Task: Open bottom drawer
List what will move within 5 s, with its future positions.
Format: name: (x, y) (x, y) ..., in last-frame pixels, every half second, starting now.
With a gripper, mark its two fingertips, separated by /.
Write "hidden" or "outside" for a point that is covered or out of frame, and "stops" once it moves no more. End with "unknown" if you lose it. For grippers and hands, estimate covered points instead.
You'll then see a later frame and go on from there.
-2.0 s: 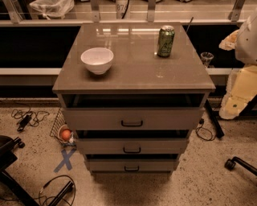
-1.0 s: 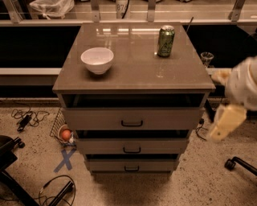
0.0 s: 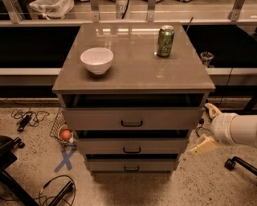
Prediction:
robot gripper with yellow fingers: (205, 105)/(190, 152) (205, 106)/(188, 153) (202, 114)/(185, 158) (202, 126)/(187, 169) (202, 138)/(190, 179) (202, 149)/(190, 190) (199, 151)/(187, 192) (185, 154)/(175, 192) (172, 157)/(164, 192) (166, 156)/(159, 191) (163, 155)/(155, 189)

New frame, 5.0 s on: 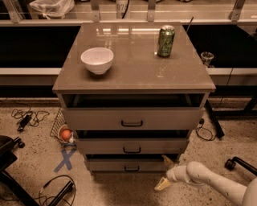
grey drawer with black handle: (132, 165) (132, 165) (132, 165) (132, 165) (131, 166) (131, 169) (131, 169) (131, 172) (131, 173) (131, 173) (131, 175)
robot gripper with yellow fingers: (163, 155)/(155, 189) (159, 155)/(153, 187) (157, 155)/(150, 185) (152, 156)/(148, 180) (151, 159)/(149, 175) (151, 168)/(150, 178) (151, 170)/(151, 177) (153, 175)/(154, 182) (154, 177)/(155, 184) (154, 178)/(154, 185) (154, 182)/(154, 189)

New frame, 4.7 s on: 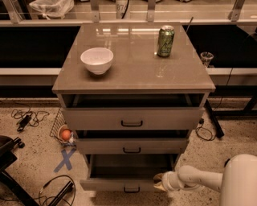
grey drawer with black handle: (131, 173) (131, 176) (131, 178) (131, 180) stops
robot gripper with yellow fingers: (153, 178)/(154, 185) (154, 183)/(154, 191) (154, 188)/(154, 196) (155, 194)/(156, 201) (155, 200)/(157, 204) (156, 197)/(157, 204) (158, 191)/(157, 204) (162, 182)/(159, 204) (163, 177)/(159, 204) (161, 179)/(159, 192) (160, 181)/(160, 186)

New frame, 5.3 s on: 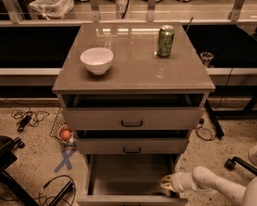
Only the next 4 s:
grey drawer with black handle: (131, 181) (131, 181) (131, 181) (131, 181) (131, 183) (131, 185) stops
robot gripper with yellow fingers: (161, 181)/(161, 185) (157, 181)/(157, 184) (153, 182)/(153, 184) (153, 188)/(153, 191) (152, 194)/(152, 196) (151, 198)/(151, 201) (150, 202)/(150, 204) (151, 198)/(150, 204) (153, 185)/(151, 204)

